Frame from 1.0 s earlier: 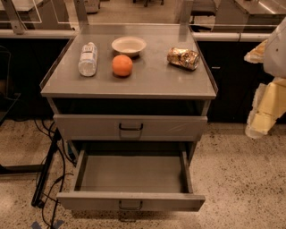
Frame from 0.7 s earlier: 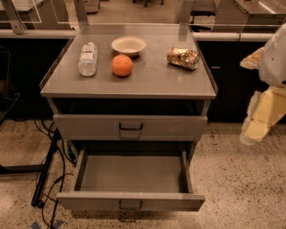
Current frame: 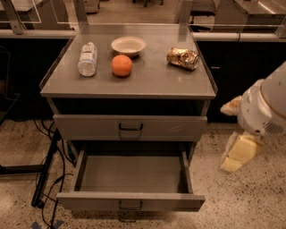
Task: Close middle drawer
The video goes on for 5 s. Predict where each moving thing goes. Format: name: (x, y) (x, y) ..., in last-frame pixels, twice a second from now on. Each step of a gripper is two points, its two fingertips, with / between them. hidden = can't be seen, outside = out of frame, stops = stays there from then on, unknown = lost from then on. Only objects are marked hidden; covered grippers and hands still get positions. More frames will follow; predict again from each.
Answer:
robot gripper with yellow fingers: (222, 110)/(223, 170) (206, 152)/(206, 174) (201, 167)/(200, 176) (199, 172)/(198, 181) (192, 183)/(191, 191) (184, 191)/(184, 196) (178, 194)/(177, 199) (176, 197)/(175, 202) (171, 203)/(170, 207) (166, 210)/(164, 214) (162, 213)/(161, 217)

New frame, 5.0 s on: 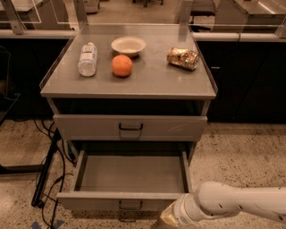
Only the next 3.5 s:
grey drawer with black handle: (131, 177) (131, 177) (131, 177) (131, 171) (132, 161) (132, 158) (133, 152) (133, 148)
robot gripper with yellow fingers: (162, 213)/(161, 217) (162, 212)/(160, 219) (164, 206)/(157, 226) (160, 197)/(148, 223) (154, 189)/(147, 204) (149, 184)/(147, 189) (152, 171)/(147, 182) (154, 163)/(143, 189)

